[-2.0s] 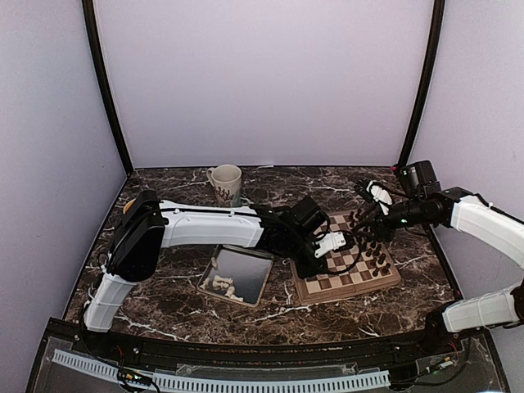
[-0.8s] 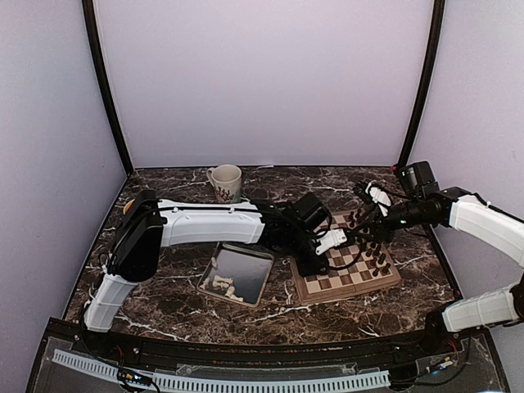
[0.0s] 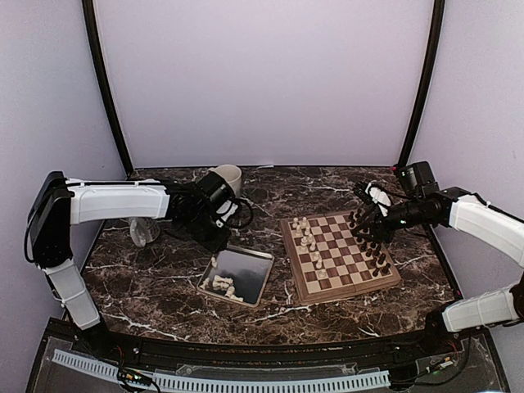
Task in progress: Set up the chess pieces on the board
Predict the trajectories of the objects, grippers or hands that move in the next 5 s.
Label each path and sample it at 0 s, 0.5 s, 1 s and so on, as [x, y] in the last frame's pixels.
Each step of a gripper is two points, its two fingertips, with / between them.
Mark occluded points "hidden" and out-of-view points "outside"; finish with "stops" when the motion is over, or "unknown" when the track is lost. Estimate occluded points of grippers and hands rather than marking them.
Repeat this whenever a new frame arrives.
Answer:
white pawn: [214, 262] [214, 262] [214, 263] [215, 265] [227, 266] hidden hidden hidden hidden [305, 264] [305, 264]
robot's left gripper: [220, 244]/[226, 248] [215, 255]/[221, 258] [213, 256]/[219, 259] [212, 260]/[216, 262] [224, 263]/[226, 264] [257, 260]/[259, 262] [304, 258]/[305, 261] [307, 259]/[309, 264] [304, 255]/[307, 263] [228, 185]/[246, 199] [209, 187]/[230, 197]
robot's right gripper: [353, 233]/[358, 222] [353, 233]/[359, 222] [353, 233]/[359, 222] [353, 234]/[359, 224] [353, 234]/[359, 224] [354, 234]/[360, 223] [356, 232]/[363, 222] [356, 233]/[362, 223] [354, 237]/[360, 226] [336, 226]/[339, 214] [310, 254]/[311, 240]

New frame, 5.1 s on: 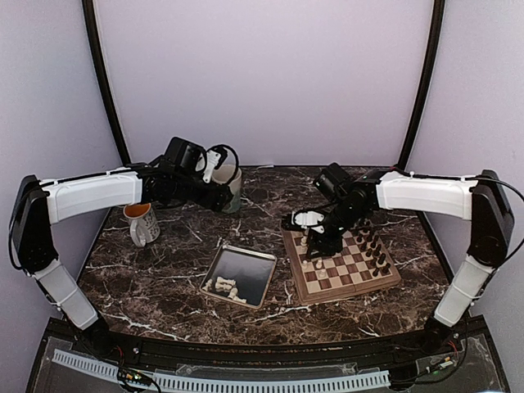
white pawn: [305, 264] hidden hidden hidden [329, 282] stops
robot's left gripper: [210, 187]/[231, 197] [214, 188]/[235, 196] [218, 192]/[236, 200] [217, 191]/[235, 200] [216, 193]/[234, 202] [217, 193]/[235, 202] [218, 195]/[235, 204] [218, 197]/[235, 206] [214, 198]/[229, 204] [223, 261]/[231, 272] [220, 268]/[225, 280]
robot's right gripper: [308, 258]/[309, 244] [303, 266]/[303, 256] [303, 264]/[303, 261] [314, 258]/[314, 254] [330, 283]/[329, 279] [325, 282]/[325, 278] [324, 282]/[324, 278] [326, 285]/[325, 276] [331, 249]/[332, 240] [334, 247]/[336, 238] [335, 246]/[337, 236]

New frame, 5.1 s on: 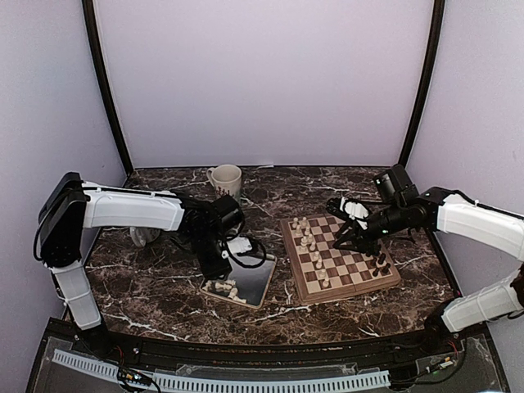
tall white chess piece: [226, 282] hidden hidden hidden hidden hidden [250, 235] hidden hidden [252, 239] [253, 237]
white chess piece: [223, 287] [218, 288] [214, 288] [213, 284] [223, 274] [232, 265] [240, 257] [242, 259] hidden hidden hidden
robot's left gripper: [220, 269]/[224, 280] [220, 277]/[222, 284] [216, 275]/[220, 282] [214, 274]/[217, 279] [231, 252]/[234, 256] [240, 254]/[243, 258] [247, 242]/[251, 246] [249, 243]/[252, 247] [246, 240]/[253, 249] [239, 240]/[248, 252] [249, 248]/[254, 255]
robot's right gripper: [335, 246]/[337, 236] [335, 247]/[337, 238] [334, 249]/[336, 240] [334, 251]/[336, 242] [325, 217]/[328, 207] [289, 226]/[291, 223] [259, 233]/[261, 232] [252, 239]/[253, 239] [251, 239]/[251, 239] [259, 228]/[259, 228] [259, 228]/[259, 229]

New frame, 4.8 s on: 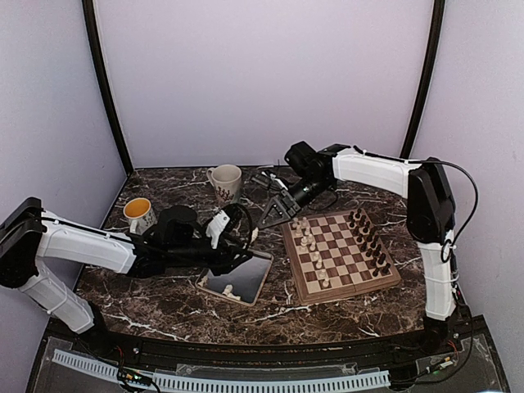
tall white chess piece: [255, 235] [252, 239] [256, 234] [278, 216] [304, 231] [303, 251] [305, 254] [305, 255] [305, 255] [305, 255] hidden
white chess piece: hidden hidden hidden [248, 248] [242, 256] [242, 256] hidden hidden hidden [262, 272] [287, 294]
robot's left gripper: [244, 245]/[252, 255] [251, 250]/[254, 253] [253, 249]/[255, 252] [247, 258]/[249, 260] [241, 265]/[243, 267] [241, 265]/[243, 268] [241, 267]/[244, 270] [241, 269]/[244, 271] [242, 269]/[245, 272] [256, 262]/[259, 265] [254, 255]/[258, 257]
robot's right gripper: [259, 227]/[259, 228] [259, 229]/[260, 229] [261, 226]/[261, 226] [286, 206]/[287, 205] [308, 230]/[309, 227] [303, 249]/[304, 245] [304, 254]/[305, 250] [305, 257]/[306, 253] [306, 260]/[307, 251] [295, 240]/[295, 225] [291, 266]/[287, 250]

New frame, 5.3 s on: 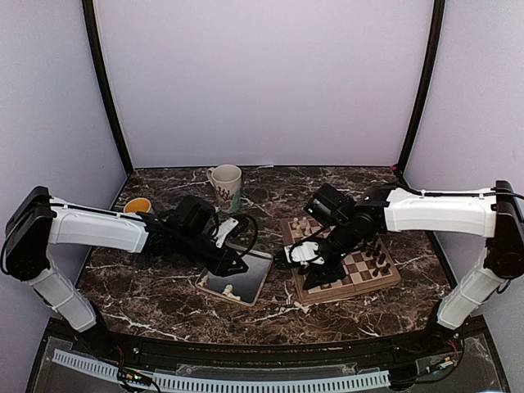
white chess piece: [302, 308] [300, 310] [295, 313] [285, 319] [272, 327] hidden hidden hidden hidden hidden hidden
robot's left gripper: [242, 266]/[247, 269] [235, 249]/[246, 255] [233, 251]/[245, 256] [230, 255]/[241, 260] [198, 237]/[223, 242] [195, 240]/[219, 244] [196, 239]/[219, 244] [196, 241]/[219, 246] [197, 243]/[220, 248] [198, 247]/[221, 251] [199, 249]/[222, 253]
robot's right gripper: [305, 289]/[301, 275] [317, 316]/[314, 305] [308, 316]/[306, 306] [298, 318]/[296, 307] [264, 325]/[262, 311] [260, 331]/[260, 313] [265, 331]/[265, 297] [270, 326]/[275, 293] [268, 327]/[274, 295] [268, 315]/[275, 291] [281, 312]/[285, 291]

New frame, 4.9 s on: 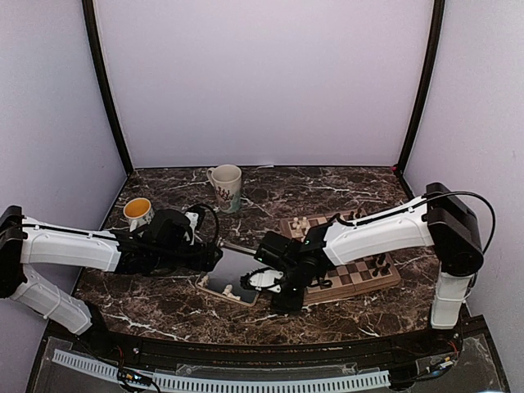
white chess piece: hidden hidden [285, 302] [287, 299] [285, 290] [272, 264] [271, 263] [271, 262] [278, 258] [292, 245] [300, 232]
robot's left gripper: [199, 249]/[222, 253] [201, 249]/[223, 253] [201, 249]/[224, 253] [204, 249]/[226, 253] [224, 253]/[242, 255] [256, 257]/[262, 252] [264, 262]/[267, 257] [268, 262]/[270, 260] [272, 258]/[273, 257] [289, 241]/[291, 242] [296, 224]/[299, 227]
robot's right gripper: [278, 312]/[282, 291] [291, 312]/[293, 296] [297, 312]/[298, 302] [298, 309]/[298, 304] [296, 300]/[297, 295] [280, 271]/[281, 266] [276, 268]/[277, 263] [275, 268]/[275, 263] [284, 269]/[288, 251] [336, 233]/[345, 218] [352, 223]/[363, 211]

